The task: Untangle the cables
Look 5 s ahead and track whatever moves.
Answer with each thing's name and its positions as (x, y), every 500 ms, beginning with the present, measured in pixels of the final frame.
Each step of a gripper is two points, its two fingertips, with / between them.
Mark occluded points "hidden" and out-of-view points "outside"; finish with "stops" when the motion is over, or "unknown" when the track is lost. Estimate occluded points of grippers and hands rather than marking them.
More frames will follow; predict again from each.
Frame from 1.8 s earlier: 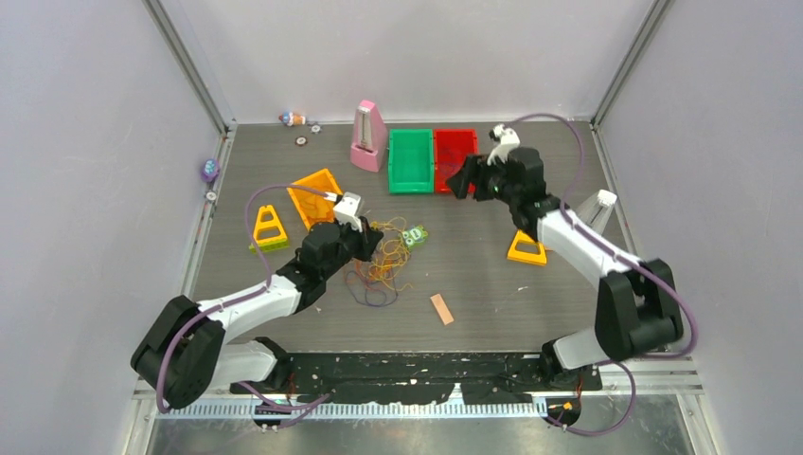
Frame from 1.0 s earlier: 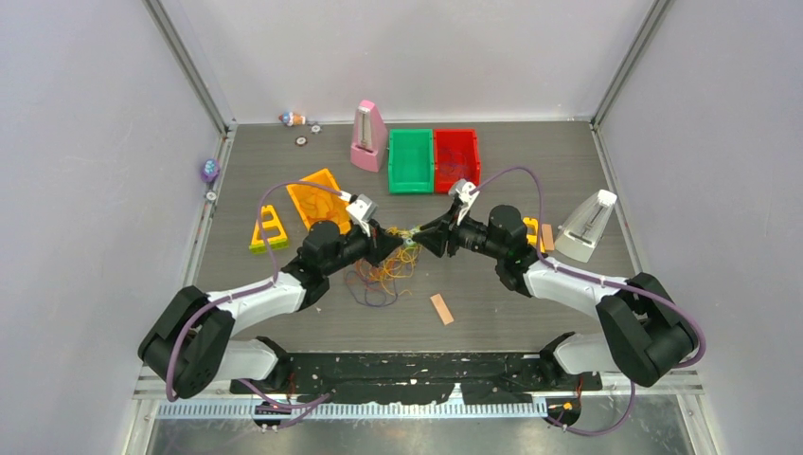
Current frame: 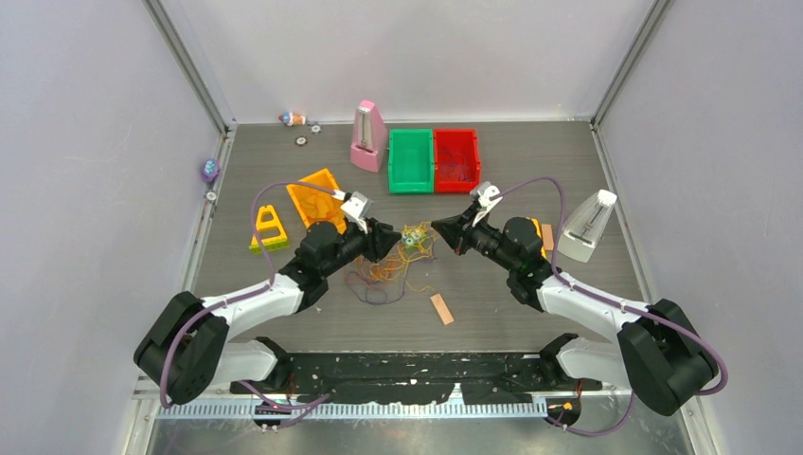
yellow cable: (404, 250) (406, 251) (406, 247) (404, 238) (391, 250) (388, 250) (388, 254) (391, 256) (394, 261) (399, 265) (404, 256)
yellow cable: (393, 260) (395, 260) (389, 258) (381, 254) (374, 258) (374, 260) (381, 263) (386, 264) stops
robot's left gripper: (393, 228)/(400, 233) (400, 232)/(411, 240) (403, 232)/(404, 233) (351, 222)/(353, 222) (315, 221)/(317, 220) (348, 221)/(349, 221) (378, 233)/(379, 234) (391, 242)/(391, 243) (400, 245)/(401, 246) (410, 248)/(412, 253) (392, 226)/(412, 252)
robot's right gripper: (433, 223)/(433, 222) (429, 228)/(429, 228) (434, 224)/(434, 223) (472, 214)/(472, 214) (523, 214)/(523, 214) (444, 217)/(460, 213) (392, 256)/(406, 238) (399, 260)/(411, 237) (407, 249)/(415, 235) (405, 251)/(407, 248) (416, 233)/(416, 232)

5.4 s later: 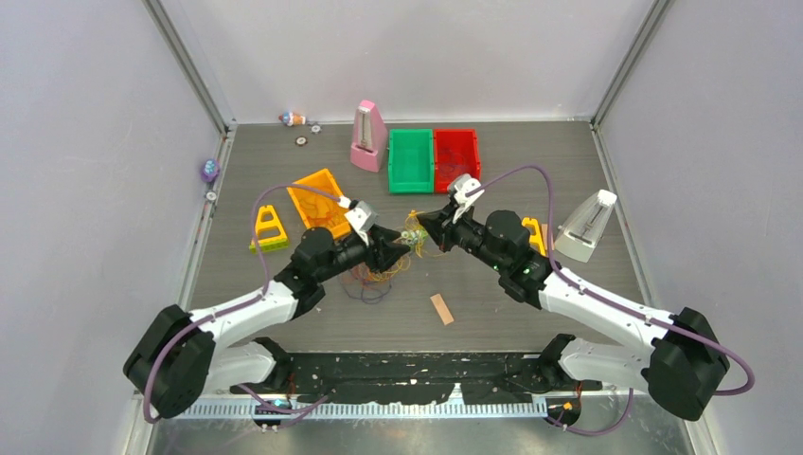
yellow cable: (405, 245) (433, 228) (441, 216) (425, 202) (409, 214) (396, 231) (391, 239) stops
yellow cable: (389, 263) (377, 259) (361, 253) (363, 256) (371, 263) (375, 269) (374, 266) stops
purple cable: (366, 280) (367, 274) (376, 264) (376, 264) (373, 267) stops
orange cable: (370, 273) (370, 266) (361, 256) (360, 259) (363, 265) (364, 269) (363, 268) stops
robot's left gripper: (401, 236)/(410, 246) (373, 219)/(374, 219) (337, 219)/(338, 219) (329, 221)/(358, 222) (351, 221)/(378, 231) (366, 221)/(391, 240) (367, 223)/(368, 223) (331, 223)/(332, 223) (337, 225)/(338, 225) (348, 229)/(349, 229) (348, 229)/(349, 229)
robot's right gripper: (418, 217)/(419, 217) (477, 199)/(478, 199) (514, 186)/(515, 186) (474, 120)/(475, 120) (429, 169)/(430, 169) (383, 196)/(383, 195) (385, 223)/(394, 212) (417, 226)/(446, 215) (384, 232)/(405, 219) (359, 229)/(376, 217) (378, 233)/(378, 232)

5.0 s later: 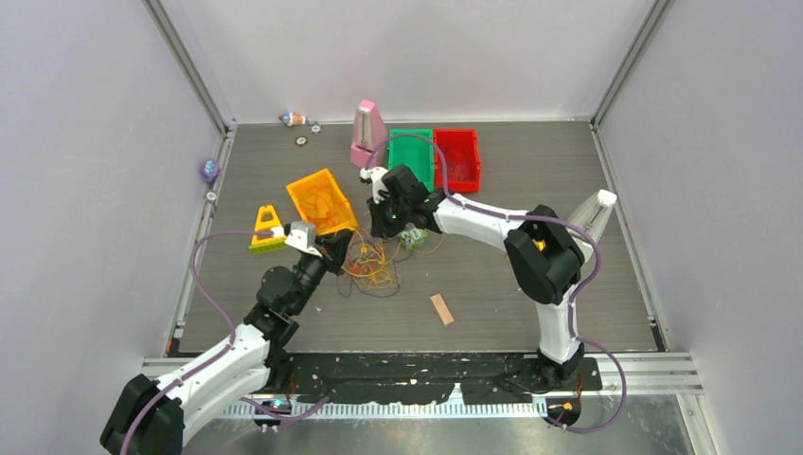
yellow cable: (388, 241) (406, 210) (431, 209) (526, 184) (560, 174) (501, 166) (445, 150) (443, 142) (417, 149) (409, 168) (414, 124)
robot's left gripper: (349, 229)/(350, 230) (318, 227)/(319, 226) (297, 231)/(298, 230) (287, 238)/(288, 237) (297, 232)/(298, 232) (324, 228)/(325, 227) (328, 228)/(329, 228) stops
robot's right gripper: (375, 233)/(375, 232) (486, 163)/(487, 163) (530, 159)/(531, 159) (602, 147)/(603, 148) (607, 139)/(608, 140) (531, 94)/(532, 94) (471, 87)/(472, 87) (435, 78)/(436, 78) (419, 88)/(419, 88) (411, 120)/(411, 120) (414, 69)/(415, 68)

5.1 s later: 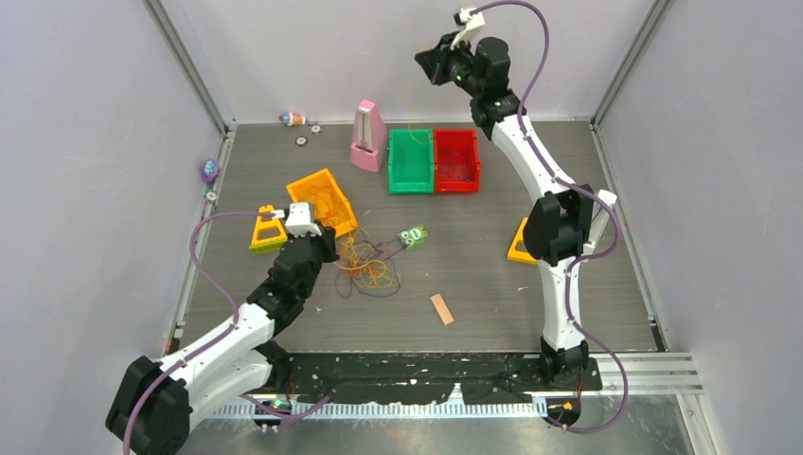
yellow cable: (415, 116) (413, 133) (412, 135) (413, 116) (413, 114) (413, 124) (411, 129) (404, 131) (402, 141) (405, 146) (405, 157)
robot's right gripper: (414, 59)/(414, 59) (407, 93)/(408, 93) (414, 131)/(415, 131) (410, 89)/(411, 89) (419, 48)/(420, 48) (416, 51)/(417, 51) (405, 71)/(406, 70) (401, 85)/(401, 85) (403, 96)/(404, 95) (408, 91)/(408, 91) (408, 133)/(408, 133)

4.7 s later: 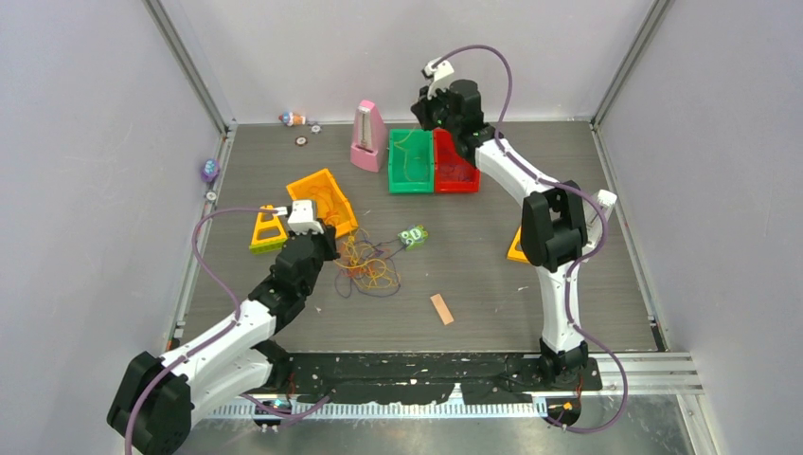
yellow cable: (406, 148) (404, 166) (412, 175) (420, 184) (429, 196) (431, 201) (429, 198) (429, 197) (425, 192) stops
green bin: (410, 161) (410, 161) (414, 163) (418, 166) (421, 183) (424, 192) (423, 190) (423, 190) (421, 187) stops
robot's right gripper: (411, 109)/(411, 109) (406, 145)/(407, 145) (415, 172)/(416, 171) (423, 182)/(424, 182) (428, 210)/(429, 210) (422, 192)/(435, 187) (421, 164)/(449, 155) (418, 148)/(443, 142) (433, 212)/(457, 204) (418, 233)/(441, 225) (398, 202)/(420, 194)

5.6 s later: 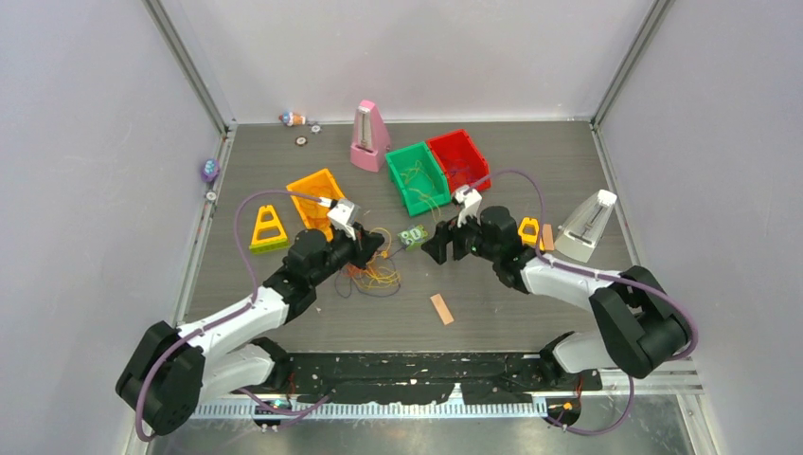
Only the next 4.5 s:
yellow cable: (376, 261) (380, 261) (380, 261) (380, 262) (380, 263) (385, 261) (411, 235) (434, 193) (489, 131) (457, 138)
purple cable: (369, 270) (369, 271) (369, 271) (369, 272) (369, 273) (369, 273) (379, 274) (395, 273) (414, 272) (418, 271)
orange cable: (364, 269) (366, 269) (366, 269) (365, 269) (364, 269) (364, 270) (373, 269) (386, 268) (405, 269) (409, 269)
robot's left gripper: (382, 236)/(383, 237) (390, 234)/(391, 235) (393, 237)/(394, 237) (397, 240)/(397, 241) (400, 241)/(401, 242) (377, 220)/(401, 240) (368, 223)/(396, 240) (400, 231)/(420, 244) (404, 246)/(406, 247) (379, 234)/(380, 234)
robot's right gripper: (422, 246)/(442, 234) (411, 251)/(427, 231) (393, 270)/(401, 246) (372, 284)/(380, 258) (375, 262)/(378, 257) (379, 254)/(380, 253) (421, 218)/(422, 218) (427, 163)/(428, 163) (473, 106)/(475, 106) (440, 140)/(441, 140)

